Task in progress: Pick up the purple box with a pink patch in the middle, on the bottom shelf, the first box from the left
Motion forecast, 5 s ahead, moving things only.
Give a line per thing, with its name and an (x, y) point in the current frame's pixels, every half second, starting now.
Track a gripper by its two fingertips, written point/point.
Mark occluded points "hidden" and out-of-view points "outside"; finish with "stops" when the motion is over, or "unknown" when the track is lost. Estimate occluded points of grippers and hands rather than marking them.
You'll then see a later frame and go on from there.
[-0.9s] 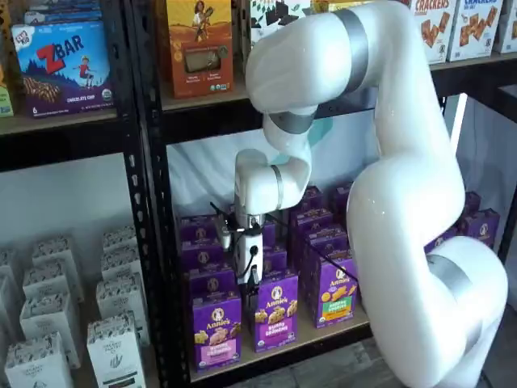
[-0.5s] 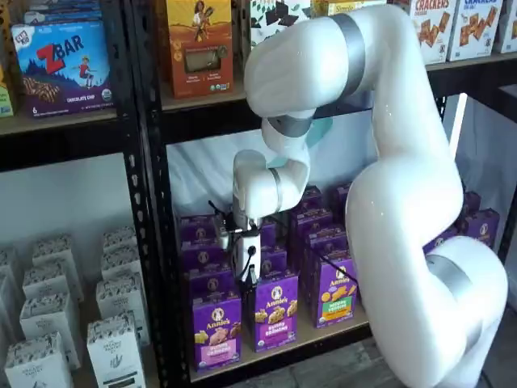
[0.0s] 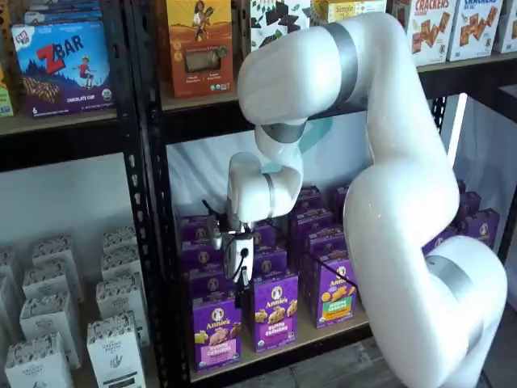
white gripper with black fingers: (241, 308)/(234, 292) (235, 310)/(229, 294) (231, 314)/(225, 298) (231, 318)/(225, 302) (231, 322)/(225, 306) (232, 326)/(225, 310) (232, 327)/(225, 310) (231, 326)/(225, 312) (230, 325)/(226, 315) stops

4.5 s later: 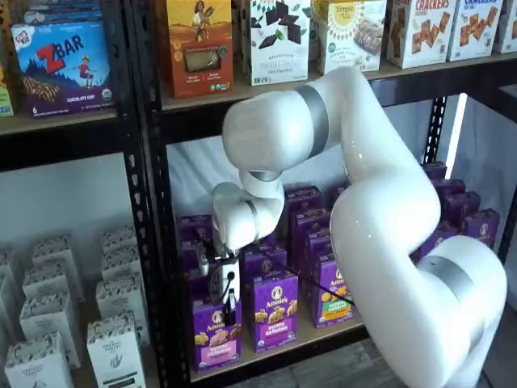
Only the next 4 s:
purple box with pink patch: (217, 334) (217, 334) (217, 334) (218, 335) (219, 337) (224, 338) (232, 339) (241, 339) (246, 337)
white gripper with black fingers: (230, 324)/(227, 318) (230, 324)/(227, 318) (229, 324)/(226, 318) (229, 324)/(227, 319) (231, 325)/(229, 320) (236, 326)/(233, 320) (245, 325)/(242, 320) (253, 323)/(250, 318) (259, 321)/(256, 315)

